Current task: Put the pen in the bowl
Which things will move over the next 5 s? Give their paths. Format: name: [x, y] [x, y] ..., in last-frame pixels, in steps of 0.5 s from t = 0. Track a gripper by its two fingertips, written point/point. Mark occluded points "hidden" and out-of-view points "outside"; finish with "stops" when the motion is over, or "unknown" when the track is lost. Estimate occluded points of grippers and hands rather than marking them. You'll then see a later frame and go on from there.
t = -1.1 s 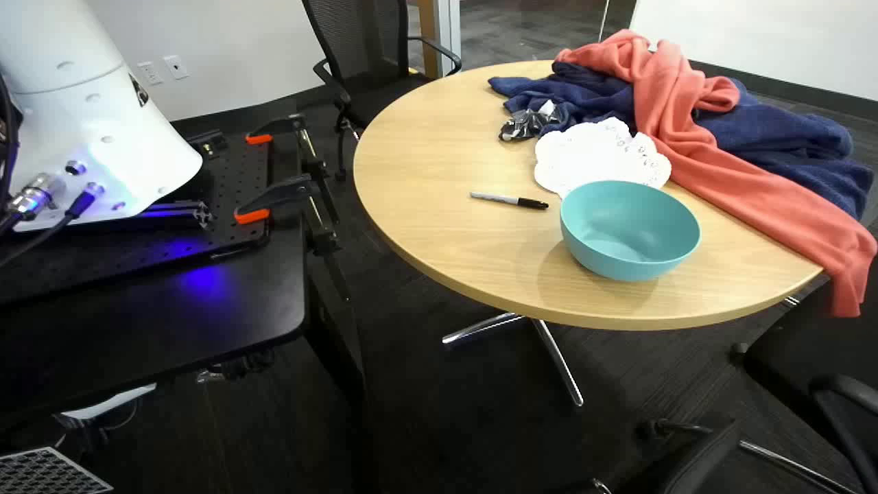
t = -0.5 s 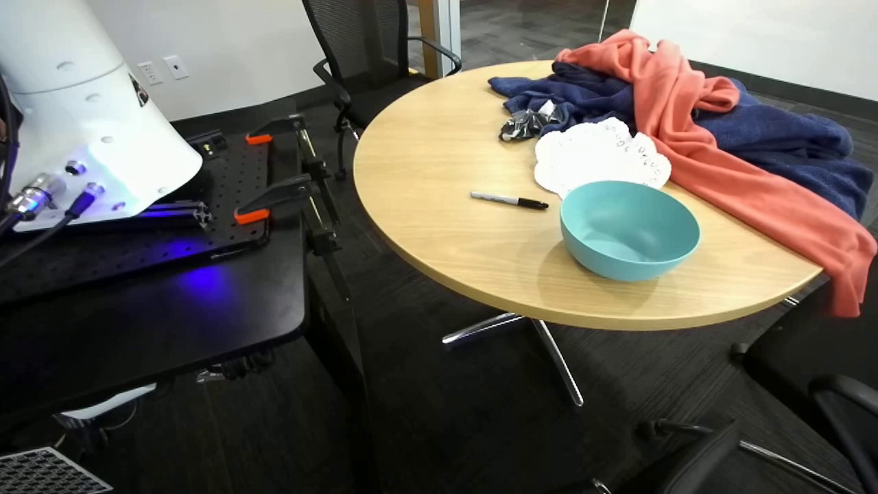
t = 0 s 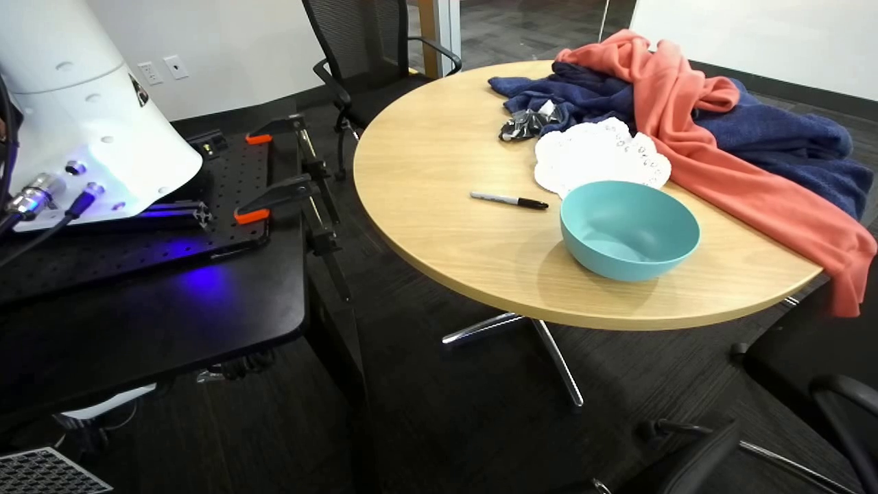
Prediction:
gripper: outside outside outside [461, 27]/outside [472, 91]/[467, 59] [497, 124]/[491, 93] [505, 139]/[500, 107] [505, 147]/[499, 114] [500, 165]/[496, 131] [498, 180]/[498, 146] [502, 191]/[507, 159]

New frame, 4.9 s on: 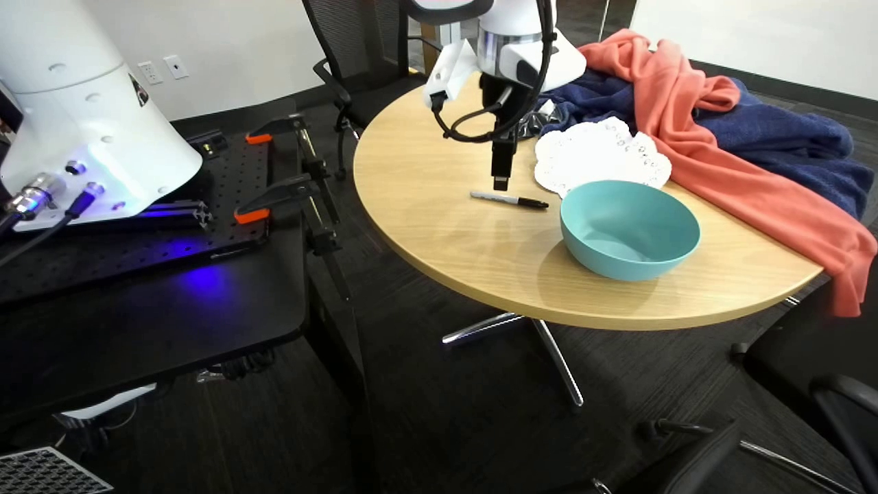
gray pen with black cap: [509, 200] [509, 200] [509, 200] [509, 201] [510, 199] [516, 180] [535, 146] [569, 159] [602, 172] [624, 198] [625, 244]
gripper: [501, 189]/[505, 156] [503, 198]/[510, 167] [505, 208]/[513, 178] [509, 211]/[513, 195] [513, 205]/[514, 201] [519, 182]/[520, 178] [538, 142]/[539, 137] [579, 129]/[581, 124] [621, 158]/[623, 152] [626, 192]/[627, 185] [626, 203]/[634, 172]

